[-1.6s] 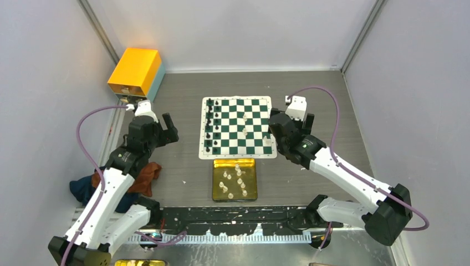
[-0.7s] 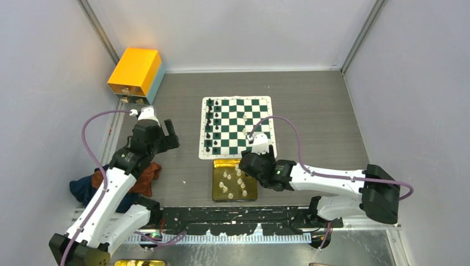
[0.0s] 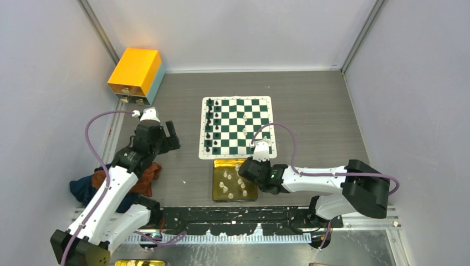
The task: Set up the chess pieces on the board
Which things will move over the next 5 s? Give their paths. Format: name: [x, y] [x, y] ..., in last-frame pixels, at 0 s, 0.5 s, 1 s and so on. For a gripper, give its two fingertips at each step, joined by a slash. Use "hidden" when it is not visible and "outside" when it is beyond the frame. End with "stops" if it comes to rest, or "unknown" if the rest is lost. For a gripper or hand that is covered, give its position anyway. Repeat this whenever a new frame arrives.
gold tin of white chess pieces: [235, 180] [238, 180] [247, 169] [269, 133] [285, 117] [290, 113] [300, 109] [302, 110] stops
robot's left gripper: [157, 144]/[177, 139] [159, 144]/[178, 139] [160, 144]/[179, 139] [161, 143]/[180, 139] [163, 144]/[182, 140] [171, 144]/[190, 141] [175, 143]/[194, 140] [177, 143]/[195, 140] [182, 145]/[201, 141] [180, 124]/[200, 118] [180, 124]/[199, 120]
robot's right gripper: [254, 171]/[261, 170] [257, 171]/[257, 171] [260, 160]/[260, 160] [294, 130]/[294, 130] [311, 116]/[311, 116] [315, 116]/[315, 116] [324, 111]/[324, 111] [325, 114]/[325, 114] [323, 111]/[331, 114] [321, 104]/[331, 108] [286, 107]/[295, 109]

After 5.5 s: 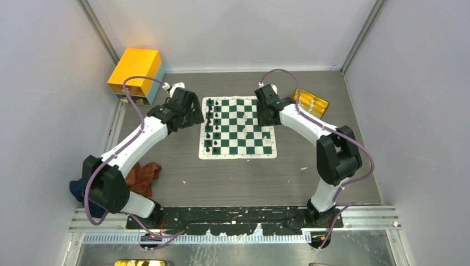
robot's right gripper: [264, 124]/[272, 123] [263, 136]/[270, 135] [262, 138]/[268, 137] [264, 138]/[266, 138] [264, 136]/[266, 136] [261, 139]/[262, 139] [258, 142]/[259, 141] [257, 142]/[259, 142] [257, 143]/[259, 143] [256, 144]/[261, 143] [258, 139]/[263, 138]

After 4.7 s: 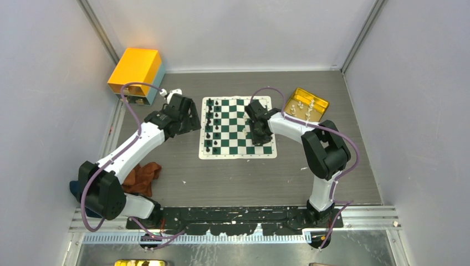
white pawn: hidden [268, 140] [268, 140] [268, 140] [268, 140] [268, 140] [267, 145] [262, 149] [260, 150] stops
robot's right gripper: [256, 144]/[261, 143] [260, 136]/[265, 135] [265, 136]/[271, 135] [267, 140]/[272, 139] [267, 140]/[270, 140] [268, 140]/[270, 140] [267, 143]/[268, 143] [263, 149]/[264, 148] [260, 149]/[261, 149] stops

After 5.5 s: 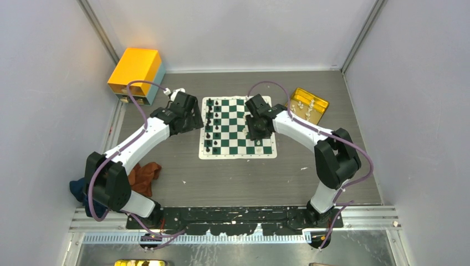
white pawn: [246, 133] [246, 133] [246, 133] [246, 133] [246, 133] [248, 133] [254, 134] [258, 135] stops
robot's right gripper: [253, 139]/[259, 138] [246, 134]/[252, 132] [243, 132]/[248, 130] [244, 131]/[247, 130] [245, 132]/[246, 132] [247, 132]/[248, 132] [255, 133]/[256, 132] [258, 132]/[259, 132] stops

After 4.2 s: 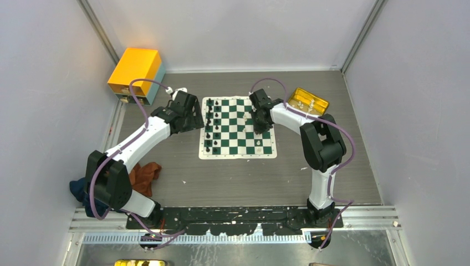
white pawn: [245, 130] [245, 130] [245, 130] [245, 130] [245, 130] [245, 130] [246, 128] [253, 127] [257, 127] stops
robot's right gripper: [257, 133]/[259, 133] [256, 134]/[260, 134] [252, 129]/[257, 128] [243, 125]/[249, 124] [243, 128]/[248, 127] [244, 130]/[245, 129] [245, 127]/[246, 127] [254, 126]/[255, 125] [257, 126]/[257, 126] [257, 127]/[259, 127] [253, 123]/[258, 122]

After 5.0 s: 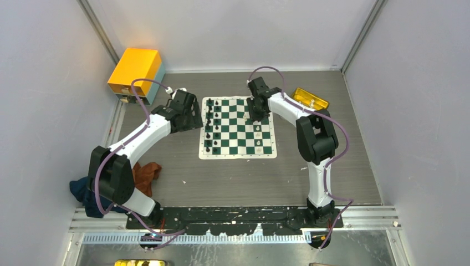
white pawn: [246, 119] [246, 119] [246, 119] [246, 119] [246, 119] [248, 120] [253, 120] [257, 121] stops
robot's right gripper: [252, 122]/[257, 121] [246, 116]/[250, 115] [243, 117]/[248, 116] [243, 118]/[247, 118] [244, 119]/[245, 119] [246, 120]/[247, 120] [252, 119]/[253, 119] [258, 119]/[259, 119] stops

